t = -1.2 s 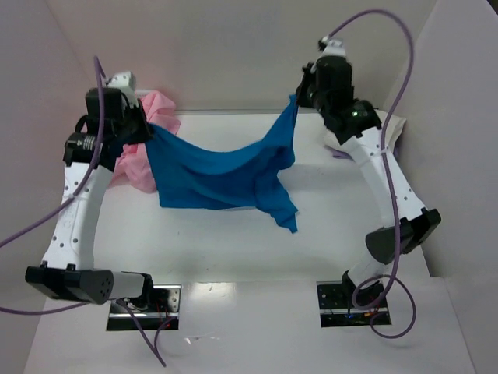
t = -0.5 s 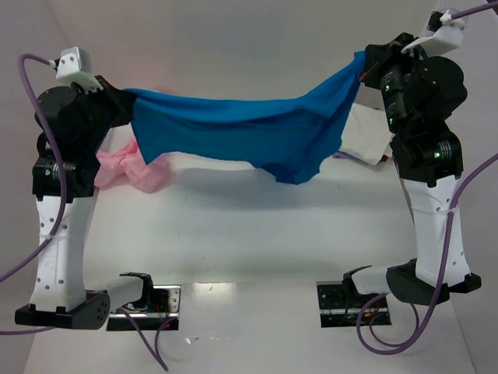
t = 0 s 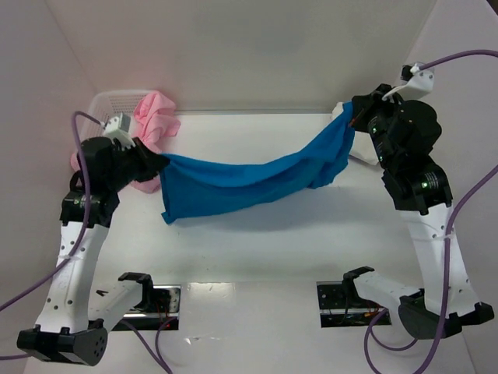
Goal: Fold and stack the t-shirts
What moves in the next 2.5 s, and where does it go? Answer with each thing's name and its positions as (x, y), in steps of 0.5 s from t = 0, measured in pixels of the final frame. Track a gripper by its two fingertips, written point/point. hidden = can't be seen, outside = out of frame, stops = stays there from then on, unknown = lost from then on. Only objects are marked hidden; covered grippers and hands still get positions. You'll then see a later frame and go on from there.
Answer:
blue t-shirt: (257, 175) (264, 189) stops
robot's left gripper: (168, 160)/(168, 160) (189, 192)/(189, 192) (202, 169)/(202, 169) (183, 199)/(184, 199) (177, 195)/(198, 193) (185, 214)/(208, 222)
robot's right gripper: (355, 97)/(355, 97) (332, 108)/(332, 108) (328, 104)/(328, 104) (326, 105)/(326, 105) (322, 109)/(322, 109) (319, 112)/(319, 112)

